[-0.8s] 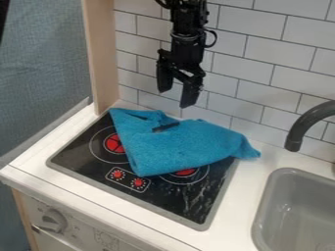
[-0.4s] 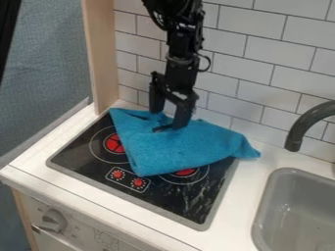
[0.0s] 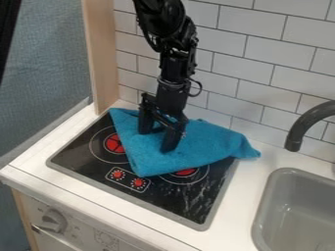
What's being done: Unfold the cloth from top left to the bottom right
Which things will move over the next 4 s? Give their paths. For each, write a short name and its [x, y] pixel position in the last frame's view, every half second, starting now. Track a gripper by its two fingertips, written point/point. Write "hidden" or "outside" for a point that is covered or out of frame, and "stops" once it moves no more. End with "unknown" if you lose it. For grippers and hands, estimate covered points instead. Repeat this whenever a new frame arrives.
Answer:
blue cloth: [175, 141] [176, 142] [176, 146] [176, 154] [175, 161] [179, 171] [182, 179] [182, 184] [182, 185]
black robot gripper: [143, 134]/[165, 152] [146, 140]/[167, 159] [147, 147]/[168, 167] [147, 157]/[169, 178] [147, 166]/[169, 190] [150, 177]/[172, 201] [152, 184]/[174, 211] [151, 172]/[176, 196] [148, 144]/[175, 168]

